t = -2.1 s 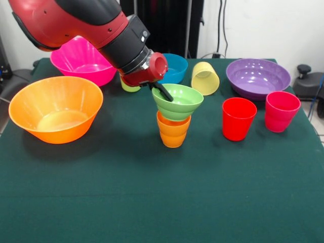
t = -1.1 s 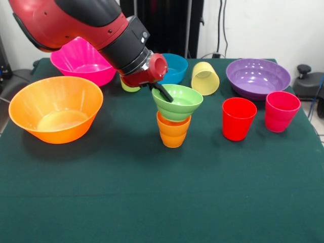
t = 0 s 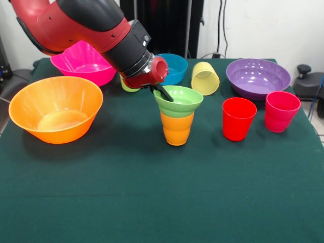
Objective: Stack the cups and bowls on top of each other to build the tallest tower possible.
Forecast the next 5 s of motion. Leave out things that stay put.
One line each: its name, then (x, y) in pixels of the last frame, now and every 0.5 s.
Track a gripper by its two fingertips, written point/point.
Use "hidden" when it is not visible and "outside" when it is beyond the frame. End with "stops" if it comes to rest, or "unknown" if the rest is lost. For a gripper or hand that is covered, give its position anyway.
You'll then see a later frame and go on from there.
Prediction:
gripper: (169, 103)/(169, 103) (169, 103)/(169, 103) (169, 103)/(169, 103) (169, 103)/(169, 103) (169, 103)/(169, 103) (176, 103)/(164, 105) (177, 103)/(165, 105) (175, 103)/(163, 105) (169, 102)/(156, 104) (162, 100)/(149, 102) (154, 96)/(141, 98)

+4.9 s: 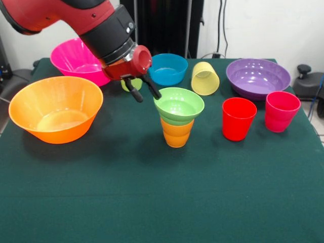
gripper: (157, 98)/(144, 100) (149, 84)/(135, 87) (147, 64)/(132, 66) (150, 55)/(135, 58) (160, 53)/(145, 55) (168, 56)/(153, 57) (168, 64)/(153, 65) (165, 67)/(151, 67) (166, 69)/(152, 69) (172, 76)/(158, 75) (173, 73)/(159, 71)

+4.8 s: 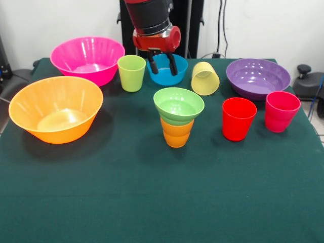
gripper: (173, 75)/(159, 74) (172, 68)/(158, 66) (168, 67)/(155, 65) (171, 69)/(159, 66) (173, 70)/(161, 67) (171, 71)/(159, 68) (176, 74)/(164, 71) (180, 76)/(168, 73) (177, 75)/(165, 72) stops

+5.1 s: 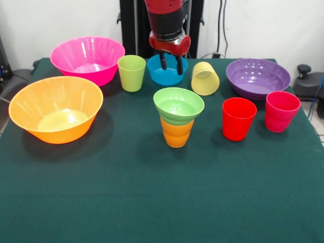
blue bowl: (167, 69) (166, 67) (166, 66) (166, 65) (164, 66) (164, 66) (164, 66) (160, 63) (157, 61) (156, 61) (153, 63)
gripper: (178, 74)/(167, 70) (179, 73)/(168, 69) (179, 74)/(168, 70) (177, 75)/(166, 70) (175, 75)/(164, 70) (170, 75)/(159, 71) (174, 77)/(163, 72) (178, 78)/(166, 74) (181, 80)/(169, 76) (180, 79)/(169, 75) (174, 77)/(163, 72)

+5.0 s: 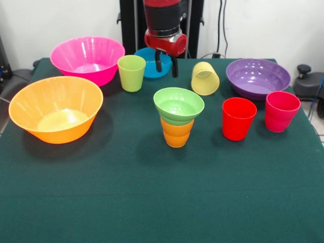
gripper: (173, 77)/(162, 72) (171, 76)/(160, 72) (169, 75)/(158, 71) (167, 73)/(156, 68) (166, 71)/(156, 66) (168, 68)/(158, 63) (172, 64)/(162, 59) (166, 62)/(155, 56) (164, 61)/(154, 55) (165, 60)/(155, 54) (167, 61)/(158, 54)

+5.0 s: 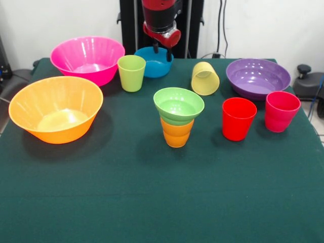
blue bowl: (154, 62) (156, 63) (157, 63) (158, 64) (161, 65) (163, 66) (165, 67) (166, 69) stops
gripper: (167, 60)/(158, 54) (169, 63)/(160, 56) (170, 63)/(161, 57) (169, 67)/(160, 61) (172, 70)/(163, 64) (172, 71)/(162, 65) (170, 71)/(161, 66) (173, 72)/(163, 67) (171, 72)/(162, 67) stops

